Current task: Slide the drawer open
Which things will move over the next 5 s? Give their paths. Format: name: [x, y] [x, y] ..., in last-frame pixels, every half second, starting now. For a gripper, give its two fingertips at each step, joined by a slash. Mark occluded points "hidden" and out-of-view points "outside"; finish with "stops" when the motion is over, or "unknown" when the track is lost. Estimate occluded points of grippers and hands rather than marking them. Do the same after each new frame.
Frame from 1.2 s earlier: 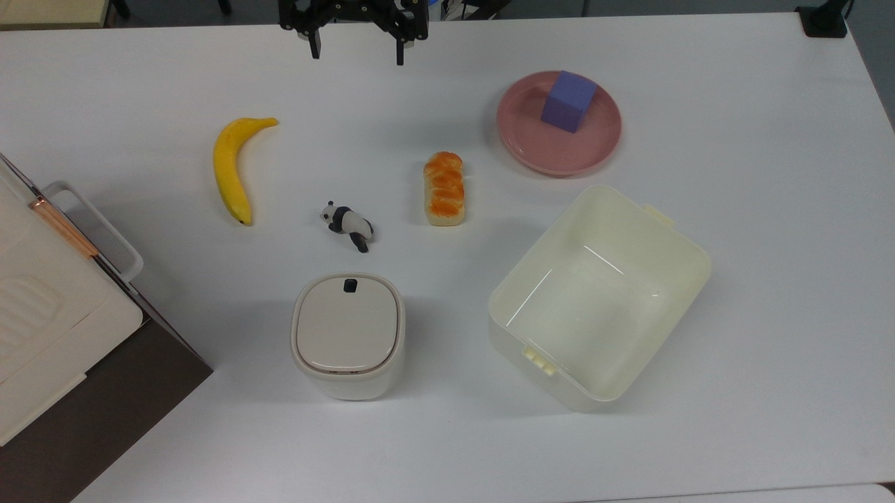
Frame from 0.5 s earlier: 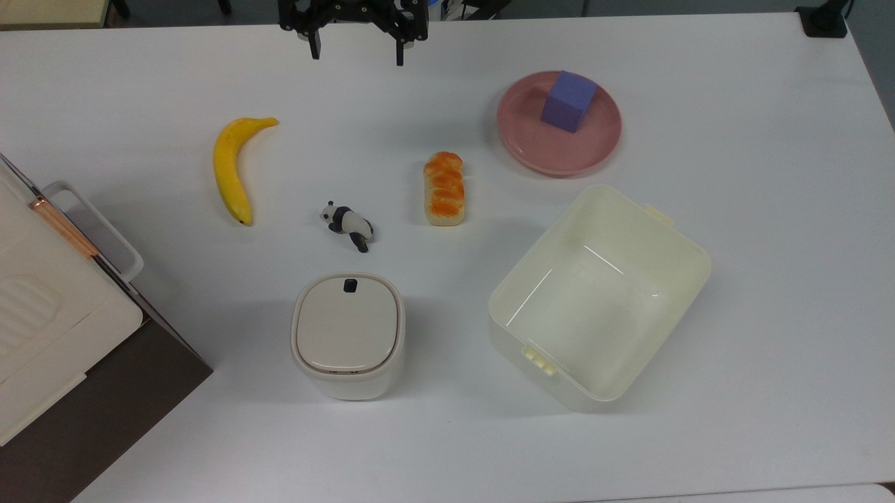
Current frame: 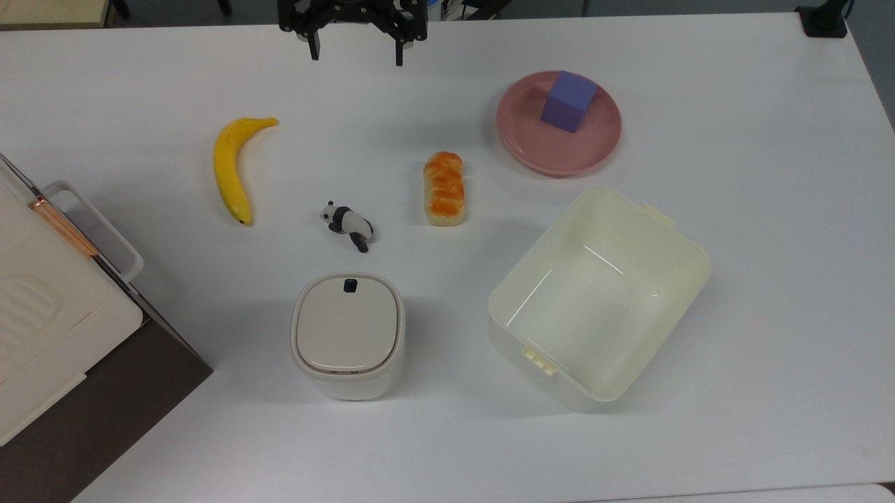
wooden drawer with white handle: [34, 279] [34, 279] [34, 279] [34, 279] [34, 279] [34, 279] [35, 278] [41, 274] [79, 246] [115, 225] [115, 225]
gripper: [319, 55]/[395, 60] [281, 68]/[356, 58] [195, 112]/[270, 95] [138, 183]/[206, 159] [105, 221]/[159, 202] [87, 231]/[131, 218] [102, 229]/[116, 225] [105, 227]/[115, 224] [155, 196]/[164, 193] [192, 184]/[213, 176] [218, 167]/[280, 146]

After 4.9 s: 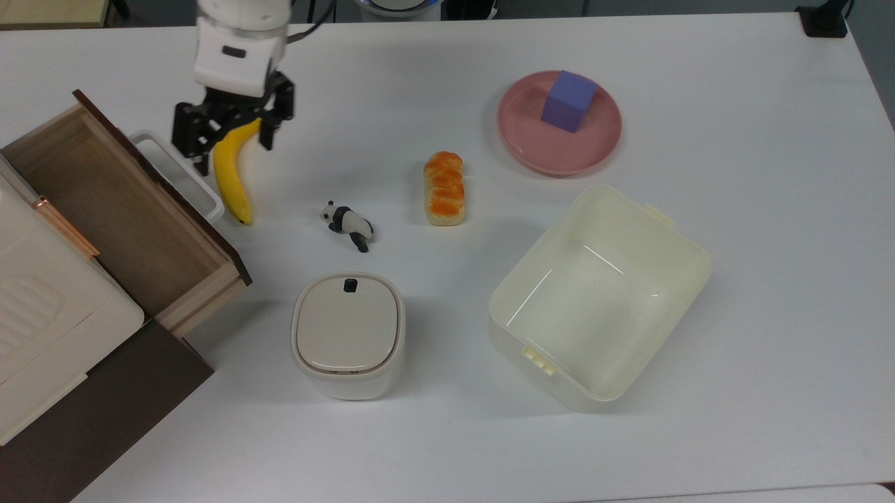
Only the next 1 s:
gripper: [204, 172]/[263, 151] [290, 121]/[362, 109] [341, 87]/[415, 93]

